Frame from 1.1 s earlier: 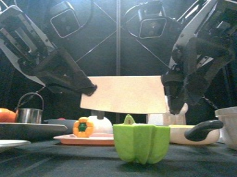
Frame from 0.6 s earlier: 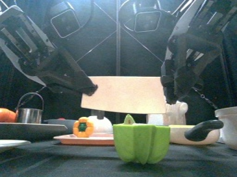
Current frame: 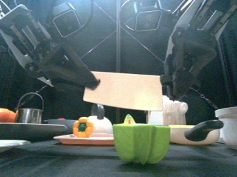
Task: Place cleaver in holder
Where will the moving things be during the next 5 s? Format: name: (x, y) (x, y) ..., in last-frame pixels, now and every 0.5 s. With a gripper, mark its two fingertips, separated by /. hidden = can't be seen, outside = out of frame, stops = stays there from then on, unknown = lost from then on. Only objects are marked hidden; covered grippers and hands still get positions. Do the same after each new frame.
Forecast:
toy cleaver with black handle: (133, 89) (144, 69) (159, 60) (163, 58) (169, 60) (176, 70) (178, 75) (176, 76) (177, 75) (179, 76) (180, 79)
left gripper: (98, 84)/(95, 84) (103, 62)/(98, 75) (115, 69)/(112, 79) (126, 88)/(122, 94) (137, 99)/(131, 104) (141, 103)/(134, 107) (143, 105)/(137, 109) (147, 108)/(141, 111) (151, 109)/(144, 113) (152, 110)/(146, 113) (153, 108)/(147, 112)
right gripper: (176, 99)/(174, 97) (182, 76)/(182, 75) (188, 59)/(191, 58) (183, 52)/(186, 51) (184, 51)/(187, 51) (188, 61)/(192, 60) (190, 66)/(194, 65) (189, 67)/(193, 66) (190, 66)/(193, 65) (192, 67)/(195, 66) (194, 69)/(197, 68)

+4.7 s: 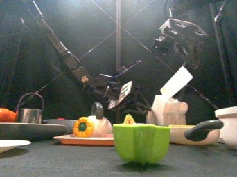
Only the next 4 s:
toy cleaver with black handle: (180, 78) (180, 80) (180, 82) (180, 83) (178, 85) (172, 89) (170, 93) (169, 97) (167, 101)
white knife block with utensils: (167, 113) (169, 113) (170, 113) (171, 113) stops
left gripper: (152, 110)/(146, 113) (155, 107)/(148, 111) (157, 105)/(150, 110) (157, 106)/(150, 110) (157, 106)/(150, 111) (157, 107)/(150, 111) (154, 105)/(148, 109) (152, 103)/(146, 107) (150, 102)/(144, 106)
right gripper: (194, 69)/(197, 68) (194, 70)/(197, 69) (194, 71)/(197, 70) (193, 73)/(196, 72) (191, 74)/(194, 73) (176, 79)/(180, 79) (169, 76)/(176, 77) (163, 72)/(173, 76) (158, 69)/(171, 74)

